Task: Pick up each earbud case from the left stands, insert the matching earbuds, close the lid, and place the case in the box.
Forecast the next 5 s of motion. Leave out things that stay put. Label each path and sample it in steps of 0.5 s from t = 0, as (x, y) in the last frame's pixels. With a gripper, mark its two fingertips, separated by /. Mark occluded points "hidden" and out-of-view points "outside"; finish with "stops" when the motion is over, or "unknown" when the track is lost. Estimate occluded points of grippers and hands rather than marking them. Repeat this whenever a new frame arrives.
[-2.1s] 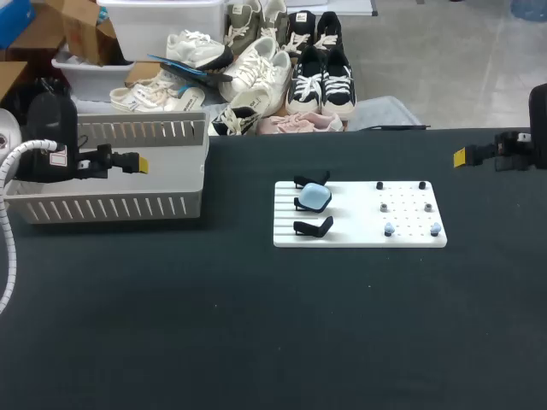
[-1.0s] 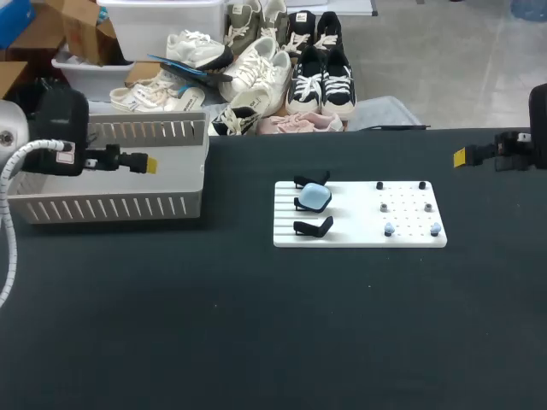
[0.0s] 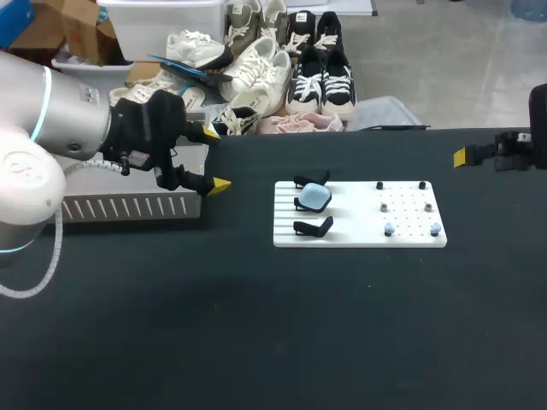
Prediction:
robot's left gripper: (213, 143)/(223, 184) (248, 147)/(251, 186) (276, 165)/(281, 201) (293, 173)/(297, 207) (302, 177)/(306, 210) (305, 179)/(309, 210) (308, 184)/(311, 209) (309, 189)/(311, 206) (309, 192)/(311, 205) (310, 194)/(311, 204) (309, 189)/(310, 197)

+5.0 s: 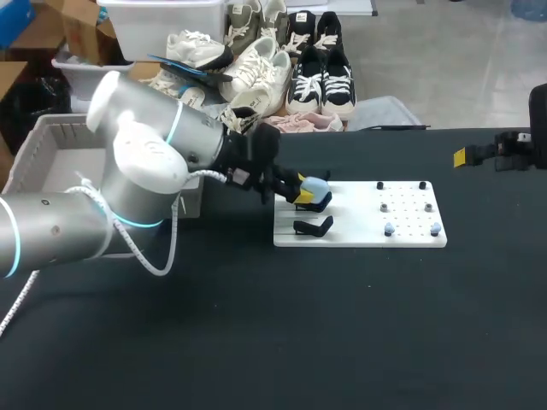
light blue earbud case: (314, 190) (314, 193) (315, 194) (315, 195) (315, 195) (315, 195) (316, 194) (315, 175) (330, 168) (352, 160) (366, 161)
robot's left gripper: (309, 189)/(311, 198) (310, 193)/(311, 202) (312, 188)/(315, 210) (312, 193)/(314, 208) (311, 195)/(313, 207) (311, 195)/(313, 205) (312, 196)/(313, 205) (311, 179)/(313, 188) (325, 172)/(327, 181) (346, 162)/(350, 172) (363, 160)/(367, 171)
robot's right gripper: (458, 161)/(496, 164) (458, 161)/(496, 164) (458, 161)/(496, 164) (458, 161)/(496, 164) (458, 161)/(496, 164) (458, 161)/(496, 164) (458, 161)/(496, 164) (458, 161)/(496, 164) (458, 161)/(495, 164) (426, 170)/(462, 166) (397, 170)/(429, 164)

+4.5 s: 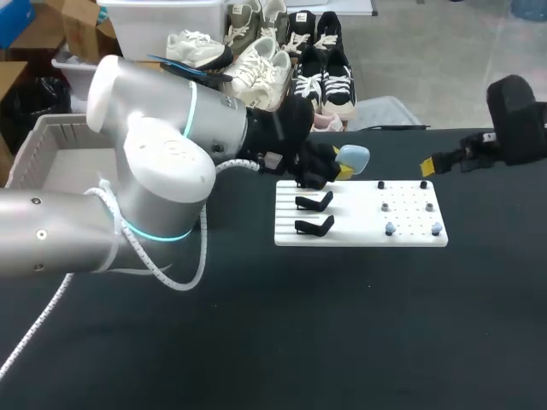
light blue earbud case: (352, 160) (366, 161) (378, 163) (380, 165) (380, 163) (378, 157) (368, 162) (364, 171) (364, 177) stops
robot's left gripper: (346, 162)/(350, 172) (363, 160)/(367, 171) (372, 164)/(376, 175) (376, 164)/(379, 175) (378, 173)/(381, 184) (378, 161)/(380, 173) (366, 167)/(368, 178) (364, 174)/(366, 186) (363, 182)/(365, 194) stops
robot's right gripper: (426, 170)/(462, 166) (397, 170)/(429, 164) (394, 168)/(424, 163) (395, 166)/(424, 161) (399, 154)/(429, 148) (427, 166)/(463, 163) (445, 179)/(485, 177) (447, 180)/(489, 177) (447, 182)/(490, 179) (446, 181)/(488, 178) (451, 187)/(492, 182)

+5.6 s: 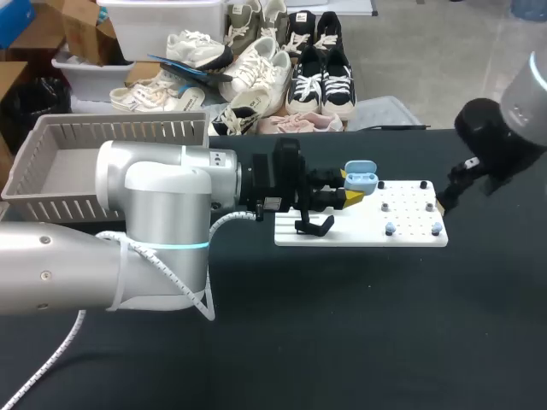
robot's right gripper: (445, 208)/(485, 190) (422, 222)/(463, 200) (414, 235)/(456, 212) (419, 239)/(464, 218) (422, 239)/(466, 217) (421, 237)/(460, 216) (429, 235)/(451, 224) (430, 236)/(450, 226) (432, 235)/(449, 226) (434, 234)/(447, 227) (435, 232)/(444, 228)

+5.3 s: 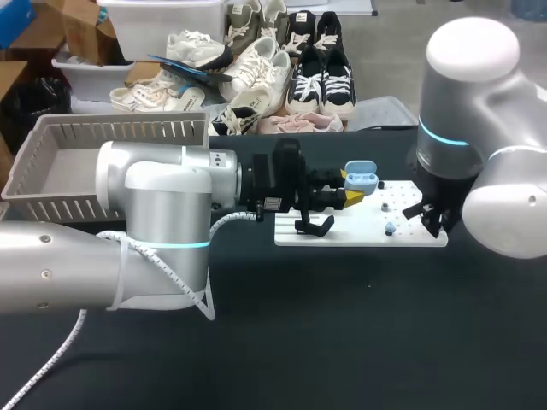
light blue earbud: (439, 223) (438, 215) hidden hidden (454, 214) (467, 208) (453, 188) (425, 177) (398, 164) (379, 165) (372, 168)
robot's right gripper: (437, 232)/(444, 228) (434, 224)/(441, 221) (435, 219)/(442, 215) (435, 219)/(442, 215) (450, 221)/(458, 219) (468, 211)/(478, 213) (448, 187)/(458, 190) (421, 178)/(431, 182) (395, 164)/(404, 168) (376, 165)/(385, 169) (370, 170)/(378, 173)

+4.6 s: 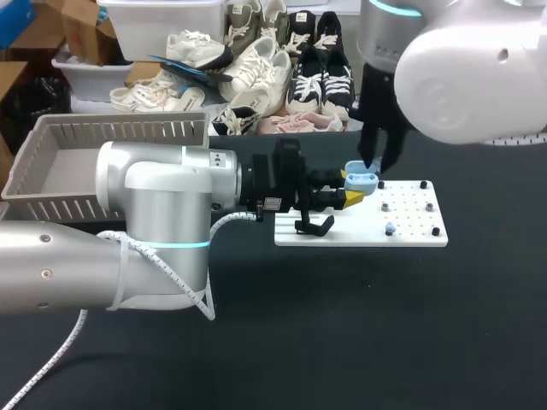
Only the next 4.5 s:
light blue earbud: (375, 166) (371, 168) (368, 170) (367, 172) (368, 171) (368, 174) (368, 176) stops
robot's right gripper: (374, 166)/(383, 169) (368, 171)/(377, 174) (366, 172)/(375, 175) (365, 175)/(374, 178) (366, 173)/(375, 176) (368, 173)/(377, 176) (366, 178)/(374, 181) (356, 175)/(380, 183) (360, 178)/(381, 185) (367, 182)/(386, 188)

